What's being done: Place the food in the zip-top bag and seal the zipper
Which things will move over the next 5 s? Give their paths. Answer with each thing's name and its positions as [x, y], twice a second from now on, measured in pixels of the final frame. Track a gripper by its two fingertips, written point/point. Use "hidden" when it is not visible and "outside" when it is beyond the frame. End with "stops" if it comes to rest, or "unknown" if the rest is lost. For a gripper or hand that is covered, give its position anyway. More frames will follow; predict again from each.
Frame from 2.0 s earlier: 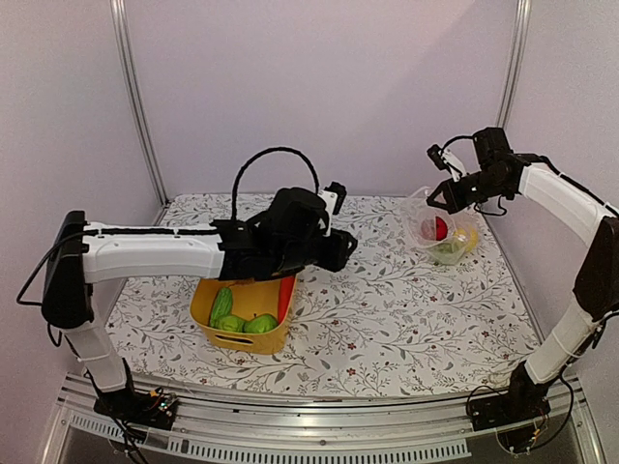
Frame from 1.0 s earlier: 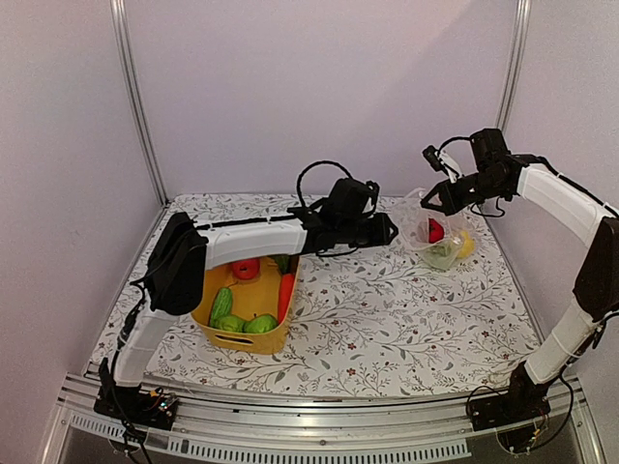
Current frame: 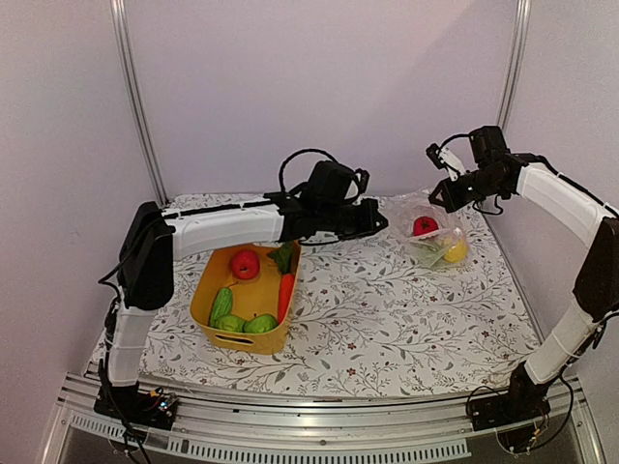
clear zip-top bag: [428, 230] [426, 220] [438, 218] [441, 223] [437, 227] [436, 227] [436, 227] [436, 227] [436, 227] [435, 229] [430, 231]
orange carrot with green leaves: [285, 285] [285, 285] [285, 285] [285, 285] [285, 285] [285, 285] [285, 285] [284, 284] [271, 262] [282, 225] [347, 200]
yellow lemon: [455, 250] [446, 252] [458, 245] [465, 243] [464, 245] [463, 246] [463, 246] [463, 246] [463, 246] [463, 248] [457, 253]
pale green leafy vegetable: [428, 250] [422, 252] [436, 248] [443, 247] [441, 250] [440, 250] [440, 250] [440, 250] [440, 250] [439, 252] [431, 256]
robot's left gripper: [386, 225]/[386, 225] [372, 220]/[384, 219] [308, 202]/[324, 204] [256, 244]/[273, 247] [265, 264]/[280, 264] [275, 277]/[289, 277] [281, 286]/[293, 285] [284, 289]/[295, 288] [264, 258]/[277, 258] [272, 215]/[285, 215] [348, 186]/[361, 189]
robot's right gripper: [432, 200]/[432, 200] [441, 175]/[442, 175] [466, 150]/[466, 150] [437, 195]/[437, 195] [435, 199]/[435, 199] [435, 200]/[435, 200] [435, 201]/[435, 201] [434, 201]/[434, 201] [434, 202]/[435, 202] [433, 204]/[434, 204] [427, 202]/[427, 202]

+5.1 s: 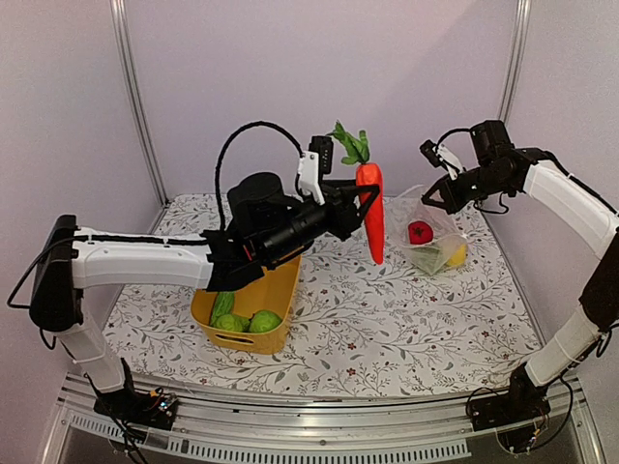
clear zip-top bag: [428, 232] [423, 235] [423, 237] [423, 235] [423, 235] [422, 235] [422, 228] [422, 220] [425, 222] [422, 219] [419, 216]
orange carrot with green leaves: [368, 195] [380, 171] [399, 188] [399, 242] [399, 242] [399, 241] [417, 234] [436, 228] [447, 228] [440, 225] [434, 223]
dark red round fruit: [420, 233] [411, 238] [407, 241] [406, 242] [406, 242] [406, 242] [398, 242] [389, 242] [390, 250] [383, 244] [377, 239]
yellow lemon: [455, 254] [447, 258] [443, 261] [440, 261] [440, 261] [440, 261] [432, 252] [424, 243] [422, 240] [418, 248] [415, 255]
pale green leafy vegetable: [428, 257] [420, 262] [417, 264] [420, 265] [420, 265] [420, 266] [415, 261] [410, 257] [414, 256] [407, 257] [399, 257]
robot's left gripper: [364, 184]/[377, 189] [377, 162]/[392, 166] [395, 179]/[413, 183] [375, 172]/[413, 184] [369, 213]/[388, 218] [381, 237]/[392, 238] [402, 211]/[409, 211] [394, 188]/[405, 187] [401, 202]/[415, 200] [415, 201]/[416, 201] [407, 174]/[407, 174]
robot's right gripper: [424, 201]/[424, 201] [420, 198]/[420, 198] [418, 197]/[418, 196] [419, 193]/[419, 193] [418, 193]/[418, 193] [418, 193]/[418, 193] [415, 196]/[416, 196] [444, 159]/[444, 158] [432, 172]/[432, 172] [425, 173]/[425, 173] [445, 161]/[445, 161]

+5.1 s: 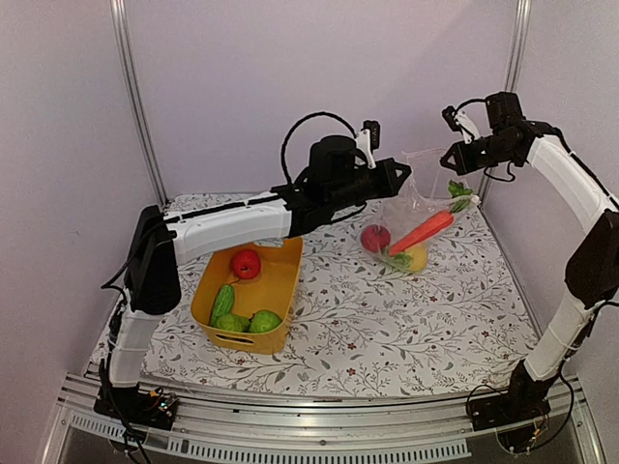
clear zip-top bag: [418, 216] [429, 210] [444, 214] [437, 203] [431, 215] [425, 227] [425, 234] stops
orange carrot with green leaves: [432, 222] [439, 222] [452, 231] [432, 227] [427, 235] [422, 244] [421, 249] stops
green apple: [265, 324] [265, 324] [265, 324] [265, 324] [265, 324] [265, 324] [265, 324] [265, 324] [263, 324] [253, 325] [244, 327]
green pear: [231, 325] [231, 325] [231, 325] [231, 325] [231, 325] [231, 325] [231, 325] [231, 325] [230, 325] [222, 324] [216, 323]
dark red round fruit: [375, 238] [408, 214] [413, 243] [397, 226] [403, 229] [409, 233] stops
yellow lemon: [414, 257] [427, 251] [446, 233] [434, 240] [439, 245] [444, 250] stops
pale green leafy vegetable: [398, 257] [412, 240] [436, 252] [419, 245] [425, 250] [431, 255] stops
robot's left gripper: [407, 170]/[407, 170] [403, 170]/[403, 170] [384, 176]/[394, 175] [331, 192]/[352, 194] [286, 217]/[323, 224] [227, 205]/[270, 216] [243, 254]/[270, 266] [241, 280]/[267, 291] [242, 303]/[269, 315] [246, 319]/[272, 331] [234, 305]/[263, 319]
robot's right gripper: [443, 162]/[443, 162] [444, 177]/[444, 177] [452, 150]/[452, 150] [461, 152]/[461, 152] [437, 182]/[437, 182] [425, 193]/[425, 193] [425, 204]/[426, 204] stops

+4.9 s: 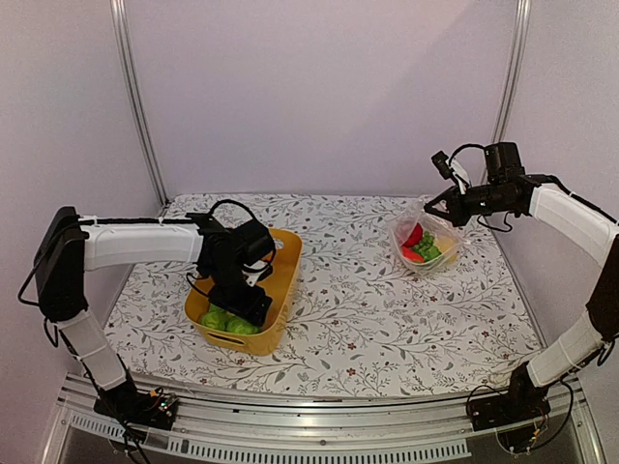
clear zip-top bag: [427, 236] [427, 236] [427, 236] [427, 236] [427, 225] [399, 241] [406, 215] [407, 225] stops
orange carrot with green leaves: [420, 250] [420, 250] [420, 250] [420, 250] [418, 249] [398, 271] [403, 244] [405, 254] stops
green apple: [244, 327] [244, 327] [242, 326] [249, 307] [269, 248] [333, 205] [389, 197] [400, 206] [403, 198] [406, 235] [406, 235]
dark red round fruit: [411, 235] [411, 235] [411, 235] [411, 235] [409, 232] [361, 269] [371, 237] [385, 241] stops
yellow lemon: [446, 249] [446, 249] [446, 249] [446, 249] [445, 251] [400, 260] [409, 236] [425, 252] stops
pale green leafy vegetable: [430, 258] [430, 258] [430, 258] [430, 258] [431, 255] [390, 283] [397, 255] [409, 260] stops
robot's left gripper: [235, 311]/[262, 324] [228, 305]/[258, 319] [233, 323]/[255, 333] [236, 298]/[259, 307] [254, 240]/[278, 247] [311, 199]/[333, 209] [370, 190]/[390, 207] [380, 200]/[402, 213] [384, 194]/[407, 204] [373, 197]/[413, 210] [338, 175]/[382, 190]
robot's right gripper: [427, 208]/[427, 208] [427, 208]/[427, 208] [427, 208]/[427, 208] [427, 208]/[427, 208] [428, 186]/[428, 186] [412, 180]/[412, 180] [415, 158]/[415, 158] [407, 183]/[407, 183] [406, 184]/[406, 183] [409, 181]/[410, 181] [410, 180]/[410, 180]

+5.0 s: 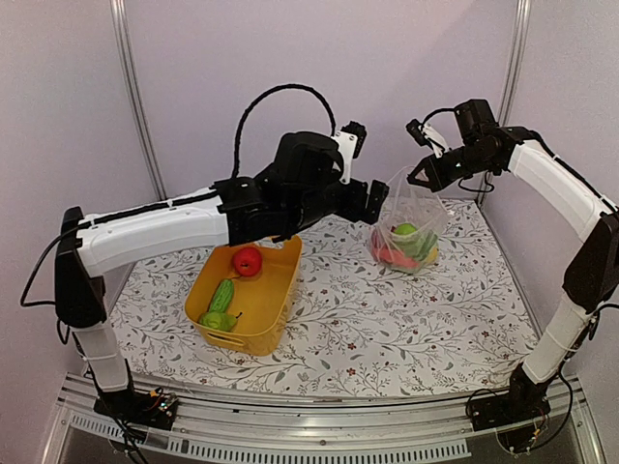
clear zip-top bag: [407, 223] [406, 226] [406, 229] [403, 233] [403, 234] [403, 234] [409, 222] [420, 210] [422, 217] [415, 223] [408, 229]
orange carrot with green leaves: [405, 256] [403, 261] [403, 262] [403, 264] [403, 265] [403, 265] [405, 255] [416, 242] [422, 244] [412, 250] [403, 256]
green apple: [406, 235] [402, 243] [402, 245] [402, 247] [402, 248] [402, 248] [404, 239] [416, 225] [424, 225] [417, 231] [410, 236]
green pear: [218, 323] [218, 323] [218, 323] [218, 323] [218, 324] [219, 321] [241, 281] [282, 234] [327, 214] [363, 204] [397, 196]
dark red round fruit: [385, 242] [374, 251] [374, 252] [374, 252] [374, 252] [374, 252] [376, 244] [391, 230] [404, 227] [399, 231] [394, 236]
pale green leafy vegetable: [409, 260] [402, 269] [402, 270] [401, 273] [401, 274] [401, 274] [404, 265] [419, 249] [432, 245] [424, 251] [415, 258]
robot's left gripper: [344, 177]/[388, 192] [276, 203]/[316, 212] [229, 267]/[266, 278] [219, 299]/[248, 311] [214, 316]/[237, 330] [217, 312]/[237, 324] [241, 256]/[262, 266] [273, 224]/[294, 233] [319, 190]/[339, 197] [364, 176]/[382, 180] [388, 186]/[405, 191]
robot's right gripper: [410, 180]/[410, 180] [413, 172]/[413, 172] [411, 177]/[411, 177] [410, 184]/[411, 184] [410, 187]/[410, 187] [410, 186]/[410, 186] [413, 181]/[414, 181] [432, 151]/[433, 151] [416, 185]/[416, 185] [407, 186]/[407, 186] [404, 187]/[404, 187]

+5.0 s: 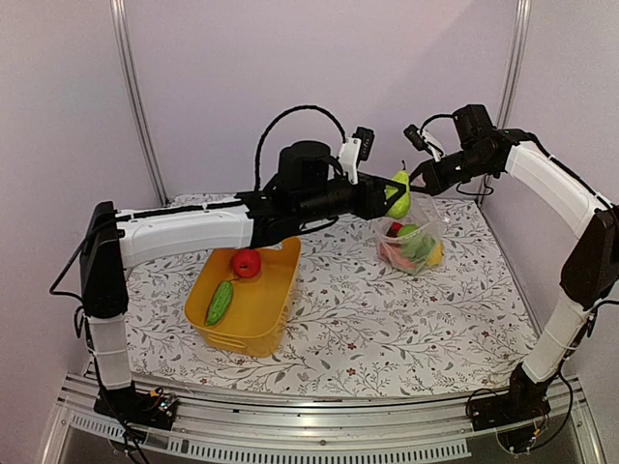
clear zip-top bag: [408, 229] [405, 229] [405, 228] [405, 226] [404, 221] [406, 217] [417, 216] [424, 219] stops
orange carrot with green leaves: [403, 256] [399, 260] [399, 261] [399, 260] [399, 251] [400, 246] [410, 247] [418, 252] stops
green apple: [410, 236] [405, 240] [406, 241] [406, 241] [404, 234] [405, 232] [416, 231] [424, 230] stops
green pear: [397, 195] [401, 201] [399, 219] [398, 234] [400, 223] [392, 222] [392, 229] [399, 234] stops
dark red round fruit: [395, 235] [382, 244] [382, 244] [381, 243] [378, 239] [378, 238] [391, 242] [401, 245] stops
yellow lemon: [431, 252] [425, 257] [424, 258] [423, 258] [420, 259] [419, 261] [430, 257] [439, 253] stops
pale green leafy vegetable: [416, 257] [410, 263] [409, 264] [407, 265] [401, 263] [398, 263] [414, 260] [427, 257] stops
robot's left gripper: [387, 185]/[404, 190] [390, 190]/[411, 196] [375, 189]/[413, 199] [349, 180]/[380, 178] [387, 218]/[387, 218] [402, 180]/[402, 180] [388, 184]/[397, 183] [356, 206]/[377, 207] [286, 215]/[314, 221] [237, 261]/[263, 273] [219, 275]/[242, 286]
robot's right gripper: [404, 187]/[405, 187] [405, 185]/[405, 185] [405, 186]/[405, 186] [407, 184]/[407, 184] [408, 184]/[408, 184] [429, 161]/[429, 161] [432, 161]/[433, 161] [428, 174]/[428, 174] [424, 181]/[424, 181] stops

